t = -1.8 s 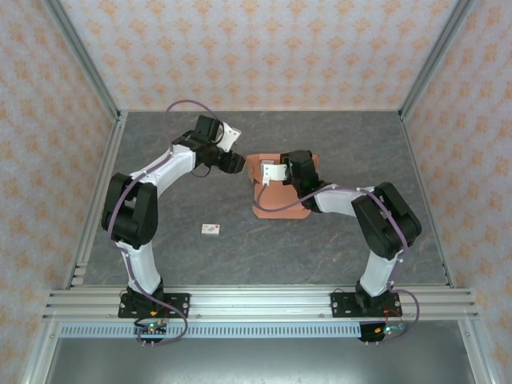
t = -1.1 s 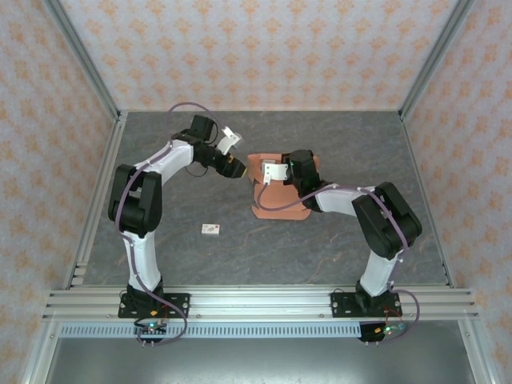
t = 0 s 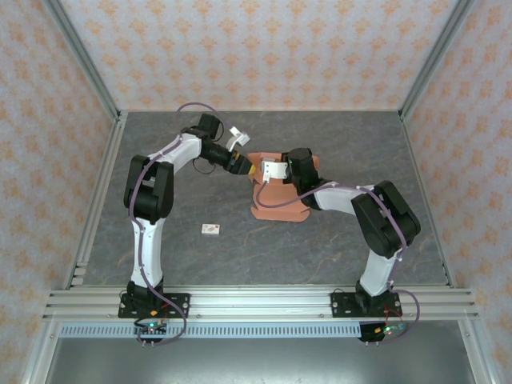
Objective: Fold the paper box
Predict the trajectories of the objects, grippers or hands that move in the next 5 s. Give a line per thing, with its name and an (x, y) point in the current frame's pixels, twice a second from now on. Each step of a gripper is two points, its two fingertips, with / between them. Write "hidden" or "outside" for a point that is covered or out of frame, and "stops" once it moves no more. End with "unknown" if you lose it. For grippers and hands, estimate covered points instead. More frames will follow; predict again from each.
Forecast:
robot's left gripper: (249, 167)/(255, 171) (247, 169)/(253, 173) (247, 154)/(256, 160) (253, 161)/(261, 167) (252, 169)/(258, 174) (253, 166)/(259, 170) (258, 167)/(262, 169) (256, 165)/(262, 168) stops

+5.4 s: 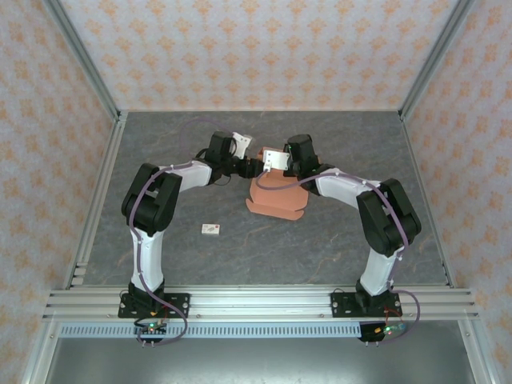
robot's left gripper: (253, 162)/(264, 166) (255, 160)/(266, 164) (257, 161)/(265, 165) (258, 162)/(262, 164) (256, 160)/(259, 161) (254, 159)/(255, 160) (252, 158)/(254, 158) (247, 161)/(255, 163) (242, 162)/(256, 164) (243, 161)/(258, 163) (250, 164)/(258, 165)

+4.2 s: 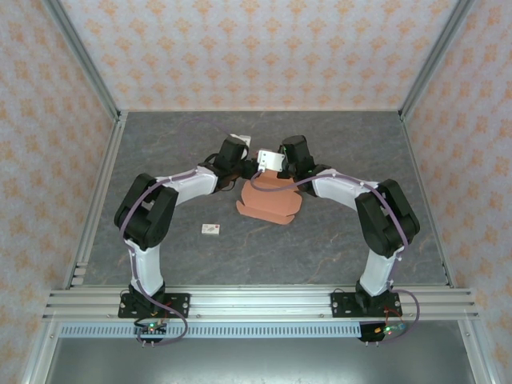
salmon pink paper box: (273, 186) (272, 187) (272, 187) (273, 186) (272, 187) (265, 183) (261, 181) stops
robot's left gripper: (242, 161)/(258, 164) (245, 162)/(257, 164) (253, 161)/(259, 162) (256, 163)/(258, 163) (254, 162)/(255, 162) (248, 160)/(249, 160) (238, 157)/(239, 157) stops
robot's right gripper: (279, 155)/(279, 155) (279, 155)/(279, 155) (279, 155)/(279, 155) (279, 154)/(279, 154) (278, 155)/(278, 155) (278, 154)/(280, 147) (280, 156)/(293, 142) (272, 133)/(289, 135) (273, 145)/(287, 150) (273, 140)/(286, 145) (274, 145)/(290, 149)

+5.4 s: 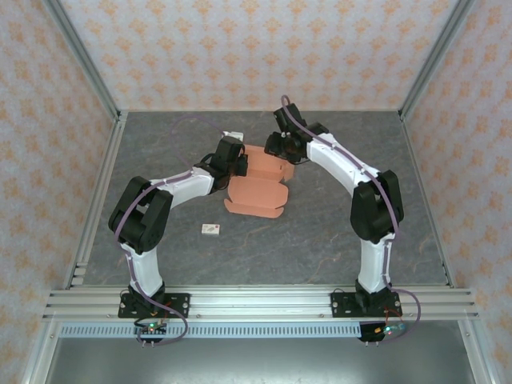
robot's right gripper: (270, 149)/(283, 153) (273, 149)/(281, 152) (277, 135)/(290, 141) (272, 140)/(288, 145) (271, 148)/(285, 153) (271, 148)/(278, 152) (282, 151)/(299, 155) (271, 180)/(286, 181) (272, 173)/(285, 175) (272, 171)/(289, 174) (270, 171)/(280, 172)

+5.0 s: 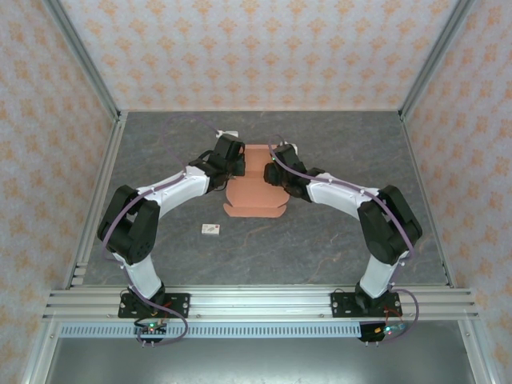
robot's right gripper: (270, 171)/(280, 172) (271, 173)/(279, 173) (273, 170)/(282, 169) (269, 173)/(279, 172) (281, 167)/(296, 164) (300, 165)/(311, 163) (291, 159)/(301, 155) (284, 164)/(292, 160) (282, 165)/(288, 162) (279, 162)/(285, 159) (279, 160)/(283, 158)

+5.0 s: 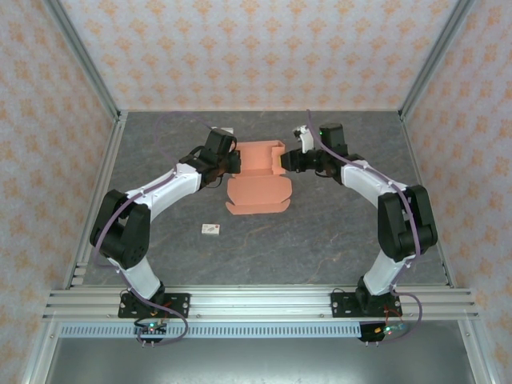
salmon pink paper box: (258, 177) (260, 176) (262, 175) (262, 173) (260, 173) (257, 175) (256, 178) (254, 188) (249, 197) (243, 200) (243, 198)
robot's left gripper: (232, 158)/(234, 158) (233, 158)/(234, 158) (235, 157)/(236, 157) (234, 155)/(235, 155) (233, 155)/(234, 155) (233, 155)/(234, 155) (231, 155)/(232, 155) (231, 167)/(233, 167) (233, 172)/(234, 172) (231, 182)/(232, 182) (230, 184)/(232, 185)
robot's right gripper: (278, 160)/(283, 158) (276, 158)/(282, 156) (277, 152)/(282, 151) (280, 148)/(282, 148) (278, 149)/(284, 148) (269, 150)/(284, 147) (267, 154)/(285, 151) (285, 154)/(302, 152) (280, 165)/(297, 163) (285, 176)/(302, 175) (287, 181)/(303, 179)

